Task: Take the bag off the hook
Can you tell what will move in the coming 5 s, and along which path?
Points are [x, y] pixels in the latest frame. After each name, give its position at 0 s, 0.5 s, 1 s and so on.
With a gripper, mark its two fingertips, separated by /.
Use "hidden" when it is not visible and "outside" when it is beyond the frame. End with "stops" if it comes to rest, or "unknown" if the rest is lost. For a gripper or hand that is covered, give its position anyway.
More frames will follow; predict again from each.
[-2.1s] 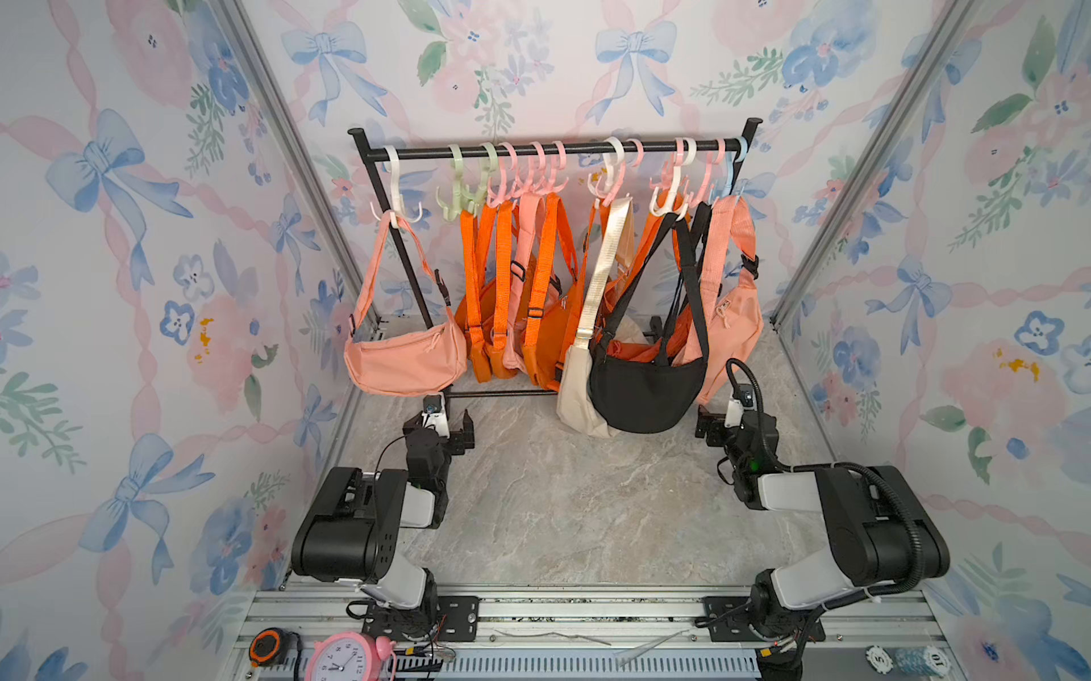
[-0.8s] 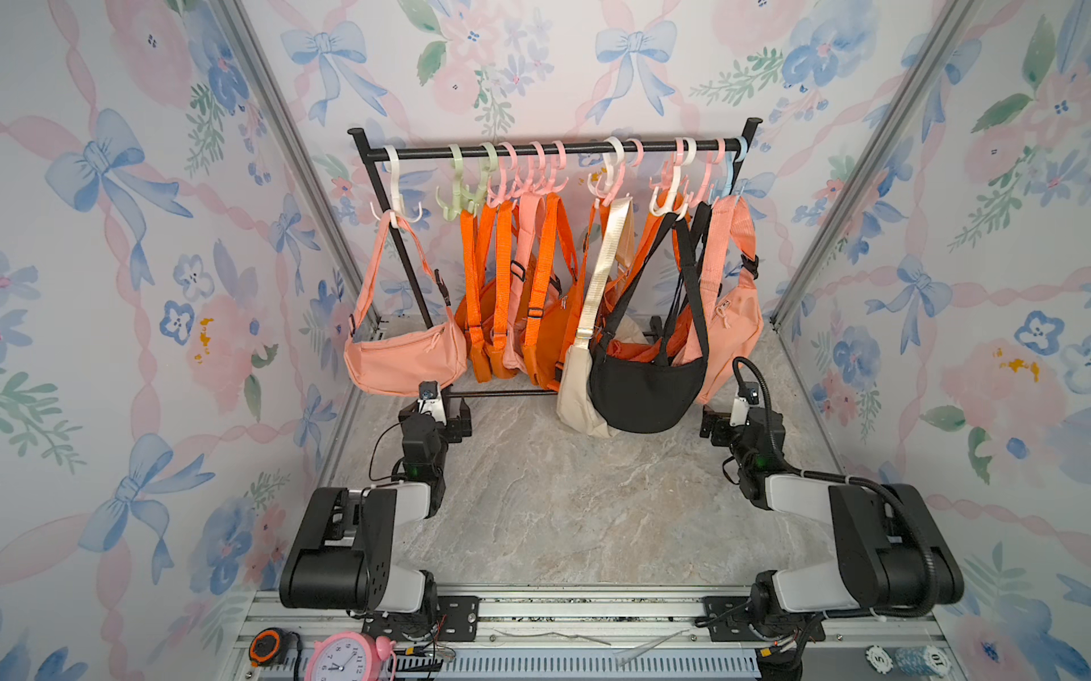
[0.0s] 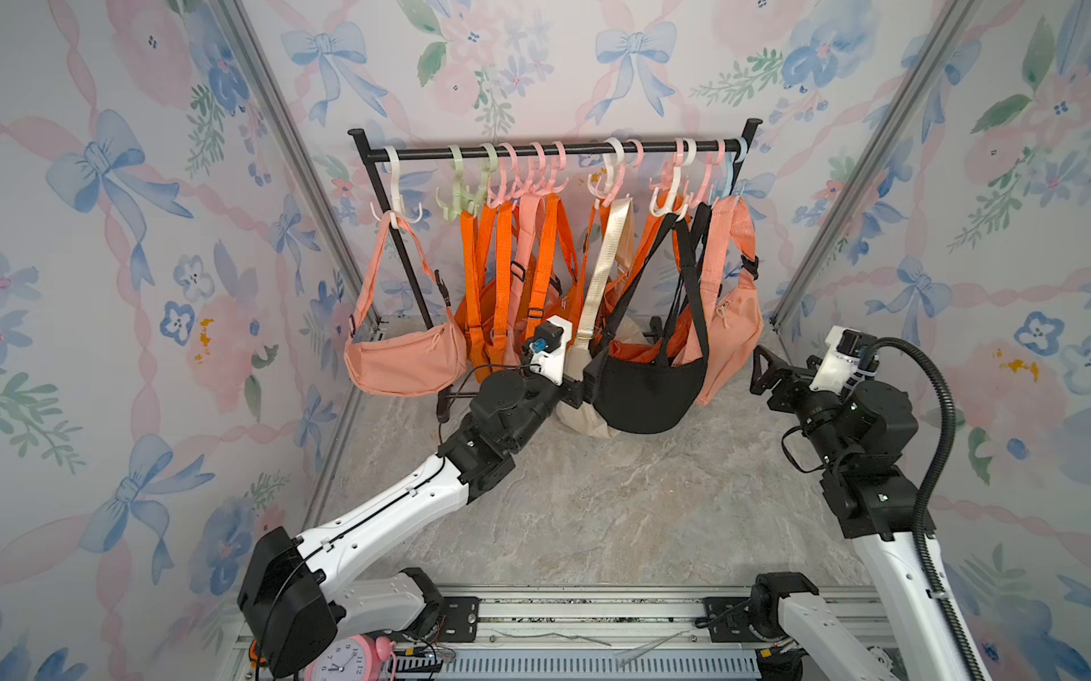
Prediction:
left gripper: [559, 373]/[588, 390] [669, 334]/[699, 342] [709, 297]/[739, 305] [689, 282]/[715, 285] [697, 307]/[720, 313] [702, 306]/[727, 313] [703, 302]/[727, 307] [704, 303]/[724, 309] [701, 300]/[716, 305] [695, 299]/[706, 301] [689, 298]/[700, 301]
right gripper: [759, 347]/[752, 390] [752, 380]/[752, 424] [732, 410]/[736, 454] [720, 421]/[727, 465] [717, 421]/[724, 465] [717, 411]/[724, 454] [722, 406]/[729, 451] [729, 408]/[736, 454] [747, 359]/[749, 401] [758, 282]/[763, 320] [748, 232]/[761, 271]

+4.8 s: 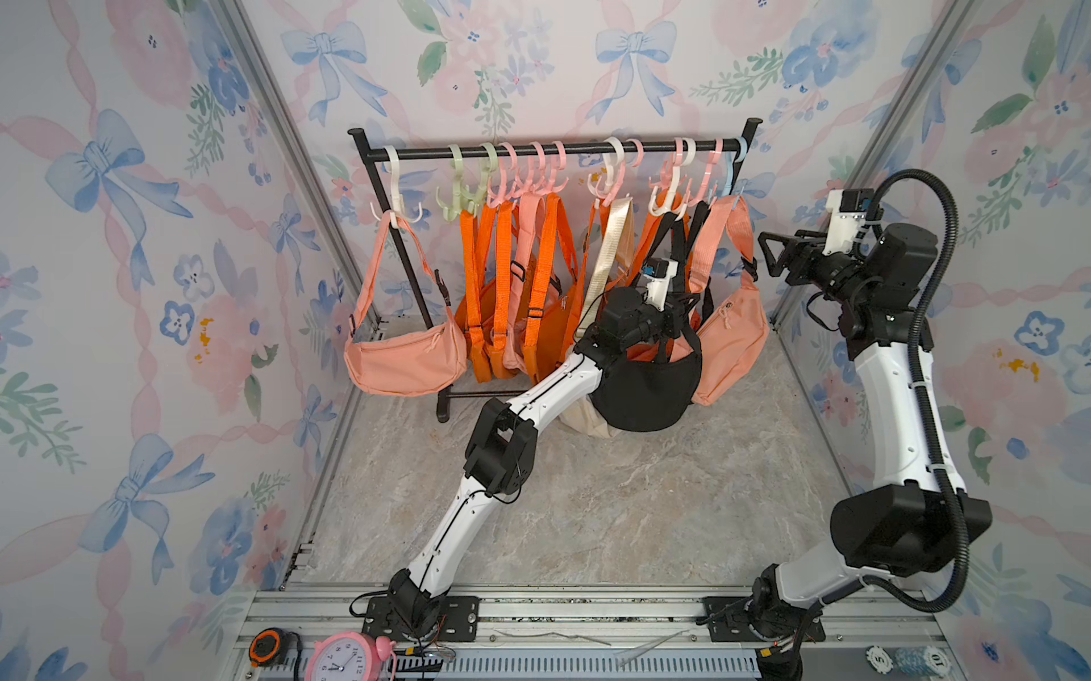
pink sling bag: [728, 315] [728, 315] [728, 313] [737, 313] [746, 313] [769, 335] [781, 397] [777, 478] [748, 519] [739, 515] [730, 511]
left gripper: [689, 298]/[699, 301] [690, 298]/[701, 301] [702, 301]/[713, 305] [709, 294]/[719, 298] [715, 288]/[725, 291] [742, 293]/[752, 298] [773, 326]/[780, 332] [765, 407]/[772, 417] [728, 466]/[735, 480] [721, 450]/[728, 461] [714, 434]/[721, 443]
right gripper: [760, 235]/[771, 274] [730, 226]/[747, 266] [733, 223]/[743, 262] [761, 221]/[767, 257] [790, 219]/[790, 251] [838, 243]/[834, 274] [872, 317]/[864, 348] [866, 402]/[860, 429] [837, 453]/[832, 472] [814, 440]/[806, 455] [791, 427]/[781, 439]

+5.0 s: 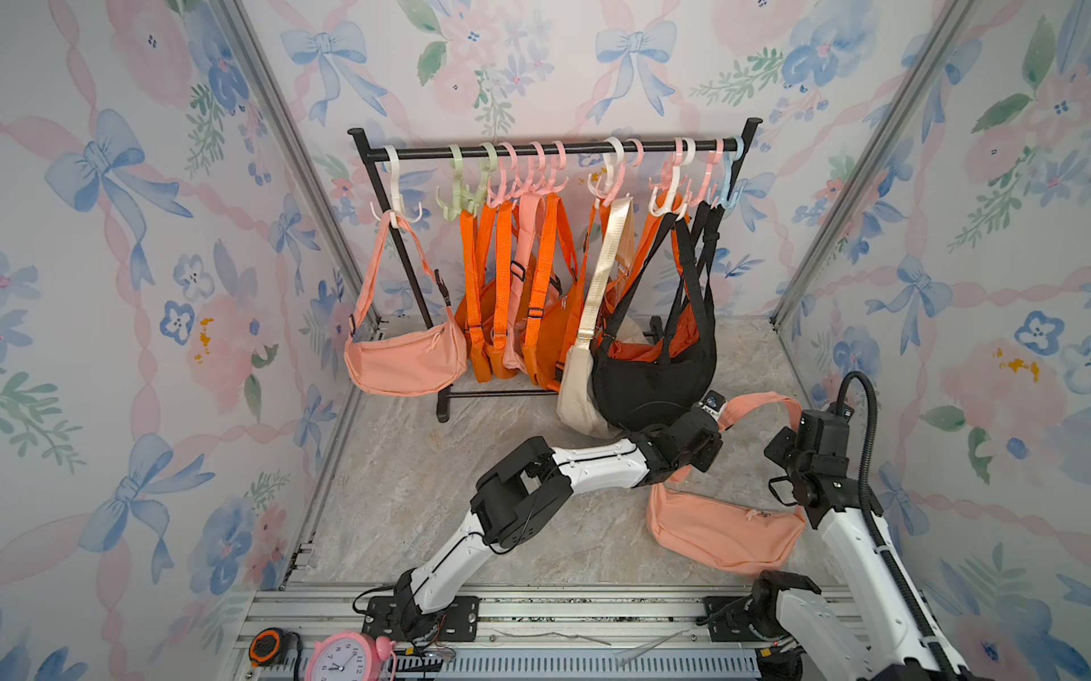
left gripper: [714, 434]/[721, 443] [706, 422]/[714, 431] [704, 417]/[716, 432] [727, 424]/[745, 450] [709, 409]/[730, 427] [656, 349]/[680, 358] [629, 296]/[651, 303] [629, 296]/[651, 303] [619, 289]/[638, 296] [630, 292]/[647, 299] [634, 292]/[649, 298]
right gripper: [791, 426]/[781, 438] [782, 424]/[771, 438] [787, 430]/[768, 447] [792, 414]/[768, 434] [756, 374]/[750, 405] [713, 344]/[716, 380] [692, 320]/[701, 354] [687, 317]/[697, 351] [685, 312]/[697, 346] [687, 304]/[700, 334] [687, 302]/[700, 327]

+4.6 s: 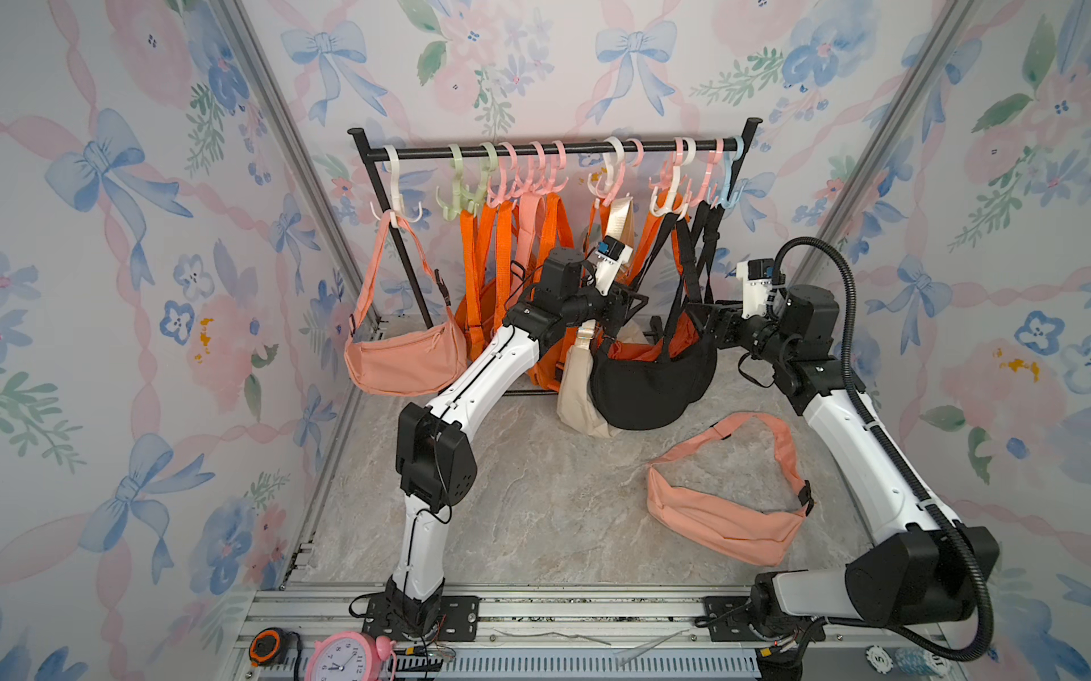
large black crescent bag: [649, 366] [649, 366] [649, 366] [649, 365] [649, 363] [650, 360] [657, 349] [661, 340] [672, 344] [697, 380] [720, 423]
left gripper: [632, 293]/[649, 300] [634, 291]/[649, 298] [635, 290]/[648, 295] [637, 287]/[649, 292] [639, 284]/[650, 289] [643, 280]/[653, 285] [647, 268]/[657, 273] [649, 264]/[659, 267] [657, 275]/[667, 279] [678, 311]/[687, 317] [675, 371]/[683, 378]
right gripper: [687, 303]/[701, 332] [687, 302]/[699, 326] [687, 302]/[698, 319] [690, 297]/[698, 312] [694, 290]/[700, 304] [700, 282]/[703, 296] [710, 270]/[712, 286] [718, 253]/[718, 271] [726, 254]/[726, 273] [757, 289]/[759, 306] [810, 345]/[811, 365]

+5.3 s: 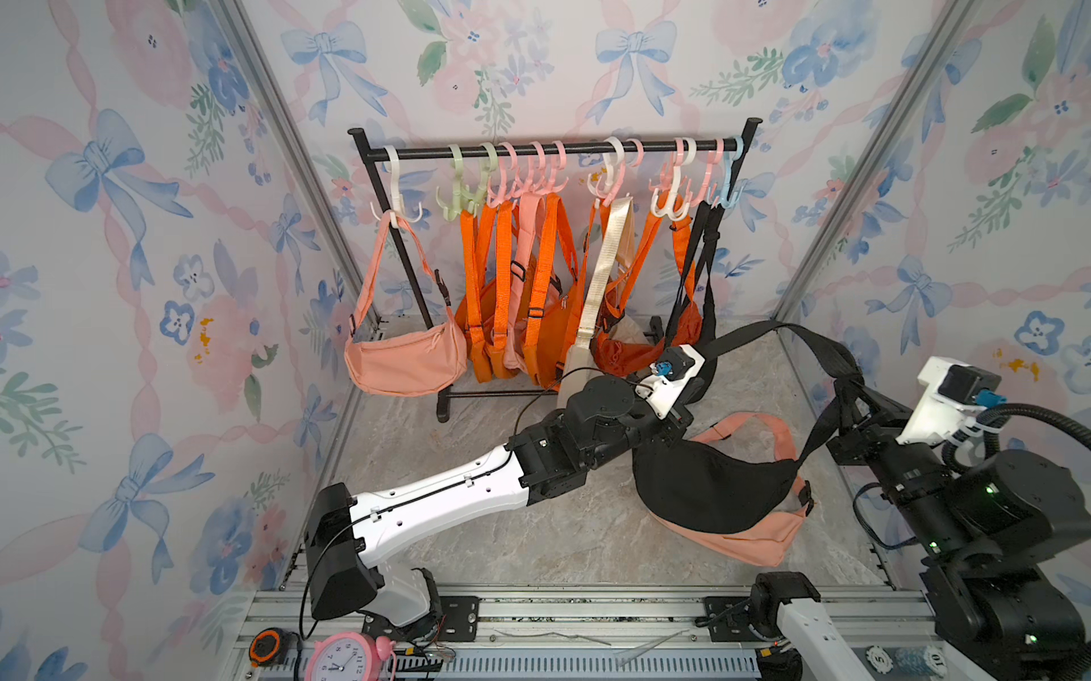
large black crescent bag: [728, 463] [746, 491] [734, 505] [726, 506] [723, 503] stops
left gripper: [685, 412]/[692, 421] [707, 438]/[713, 446] [703, 436]/[709, 444] [706, 434]/[713, 443] [705, 431]/[713, 440] [702, 427]/[711, 438] [698, 420]/[714, 441] [690, 407]/[710, 423] [665, 378]/[687, 388] [672, 320]/[690, 327] [680, 303]/[695, 308]
right gripper: [842, 385]/[842, 403] [852, 417]/[848, 438] [823, 420]/[815, 436] [807, 424]/[797, 438] [796, 424]/[783, 438] [784, 422]/[769, 438] [782, 410]/[760, 433] [774, 397]/[760, 432] [757, 395]/[752, 436] [735, 393]/[736, 434] [719, 395]/[724, 434]

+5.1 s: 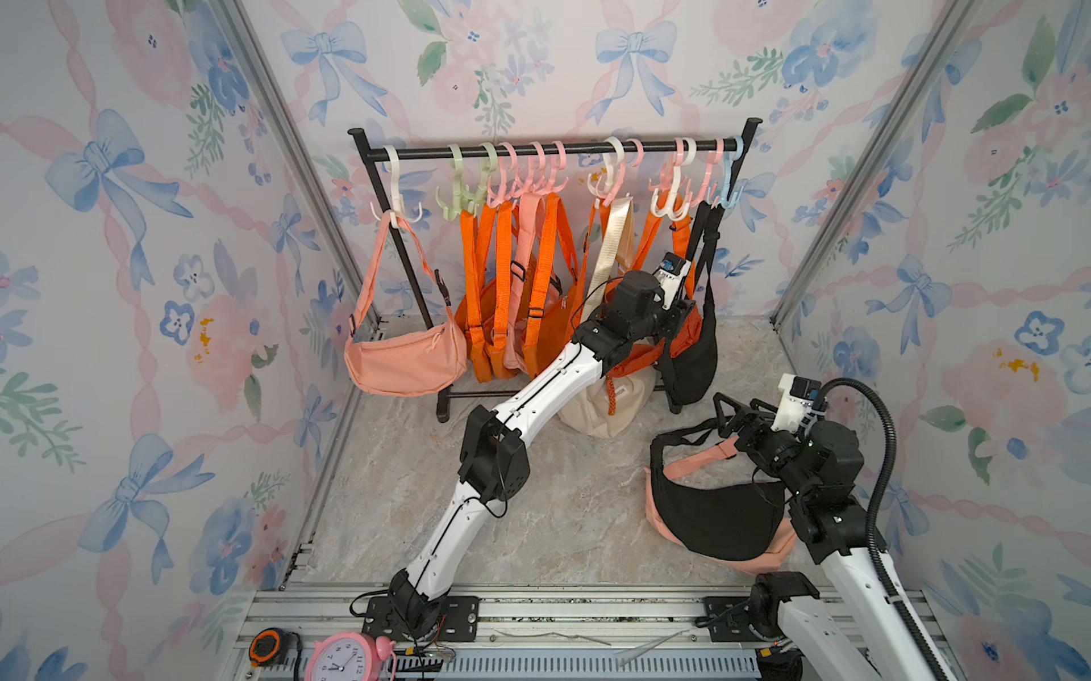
small black sling bag: [692, 332] [692, 334] [689, 337] [665, 342] [664, 342] [663, 342] [665, 342] [675, 337] [684, 326] [689, 305] [685, 291]
left gripper: [682, 300]/[696, 305] [677, 306]/[687, 312] [668, 301]/[678, 305] [643, 286]/[653, 289] [637, 282]/[647, 286] [635, 278]/[645, 281] [639, 279]/[649, 282] [649, 273]/[659, 276] [657, 260]/[667, 264] [653, 243]/[664, 247] [632, 226]/[643, 230]
right gripper: [716, 395]/[721, 434] [711, 392]/[718, 429] [709, 356]/[713, 392] [711, 305]/[714, 337] [710, 280]/[712, 307] [709, 267]/[711, 286] [713, 266]/[714, 282] [720, 257]/[720, 272] [732, 236]/[732, 251] [755, 201]/[752, 216] [779, 177]/[774, 192]

